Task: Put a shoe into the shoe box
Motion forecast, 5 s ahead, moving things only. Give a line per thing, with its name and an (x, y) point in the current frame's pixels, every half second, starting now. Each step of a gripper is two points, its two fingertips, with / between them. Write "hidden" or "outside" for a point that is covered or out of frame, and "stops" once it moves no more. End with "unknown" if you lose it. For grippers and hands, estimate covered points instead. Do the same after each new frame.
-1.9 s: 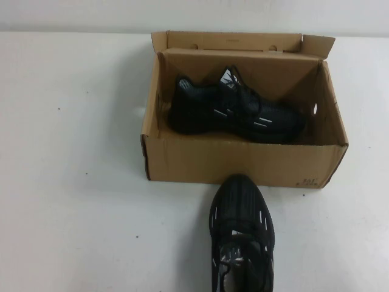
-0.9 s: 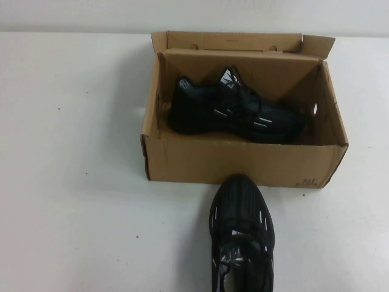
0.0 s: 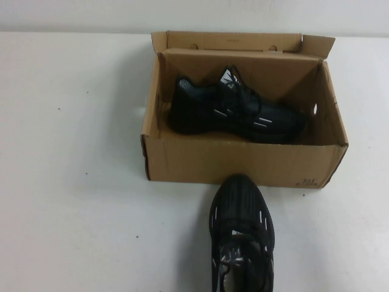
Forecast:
black sneaker: (242, 242) (242, 242) (242, 242) (242, 242) (242, 242) (242, 242) (242, 242) (242, 242) (242, 242) (250, 203) (258, 165)
robot's left gripper: outside outside outside outside outside outside outside (6, 237)/(6, 237) (17, 247)/(17, 247) (23, 252)/(23, 252) (81, 244)/(81, 244)
robot's right gripper: outside outside outside outside outside (345, 184)/(346, 184) (296, 204)/(298, 203) (211, 289)/(233, 276) (198, 291)/(218, 283) (226, 280)/(227, 279) (284, 171)/(285, 170)

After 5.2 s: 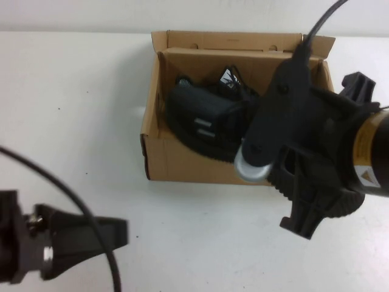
black sneaker: (261, 149) (266, 170) (270, 192) (272, 186) (263, 170) (259, 173) (254, 175) (250, 178) (246, 193) (246, 195) (247, 183)
robot's left gripper: (121, 229)/(121, 229) (156, 170)/(157, 168) (163, 163)/(170, 132) (167, 165)/(175, 133) (165, 164)/(175, 132) (155, 156)/(167, 124) (155, 156)/(167, 123) (159, 142)/(161, 137) (158, 148)/(161, 143) (153, 145)/(156, 141) (149, 135)/(153, 131)
robot's right gripper: (278, 155)/(279, 154) (322, 170)/(322, 169) (286, 205)/(287, 204) (286, 195)/(287, 194) (280, 178)/(280, 177) (274, 185)/(275, 184) (268, 186)/(268, 185) (264, 192)/(264, 191) (258, 226)/(281, 181) (299, 141)/(350, 153) (260, 120)/(304, 158)

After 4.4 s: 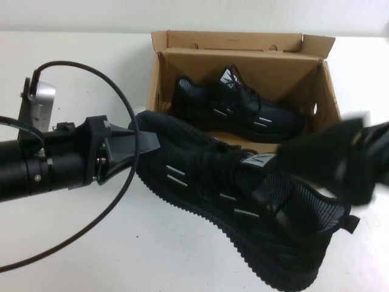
black sneaker: (246, 198) (247, 185) (248, 173) (250, 162) (273, 152) (322, 132) (336, 121) (300, 111) (272, 108) (255, 108) (251, 123)
robot's left gripper: (153, 146)/(156, 141) (149, 142)/(153, 138) (154, 109)/(157, 106) (155, 106)/(158, 102) (157, 105)/(161, 101) (154, 122)/(172, 103) (158, 135)/(159, 135) (81, 133)/(81, 133) (48, 150)/(48, 150) stops
robot's right gripper: (284, 161)/(336, 150) (271, 126)/(316, 164) (262, 103)/(298, 146) (229, 111)/(263, 153) (231, 120)/(233, 121) (295, 99)/(296, 100) (347, 82)/(348, 83) (290, 66)/(291, 67) (257, 64)/(258, 64) (238, 84)/(239, 84) (233, 108)/(233, 108)

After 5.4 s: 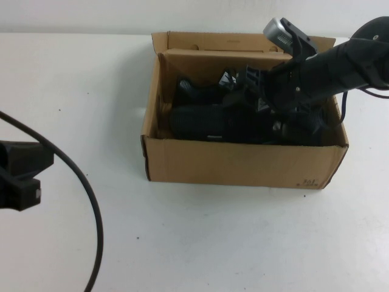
black sneaker: (250, 126) (248, 128) (247, 131) (247, 135) stops
robot's left gripper: (49, 152)/(49, 152) (50, 157)/(51, 157) (52, 161)/(52, 161) (52, 162)/(52, 162) (28, 179)/(28, 179) outside outside outside outside outside outside
robot's right gripper: (223, 104)/(241, 114) (218, 99)/(237, 111) (222, 108)/(242, 119) (228, 124)/(249, 133) (264, 92)/(279, 93) (328, 13)/(329, 13) outside outside outside stops

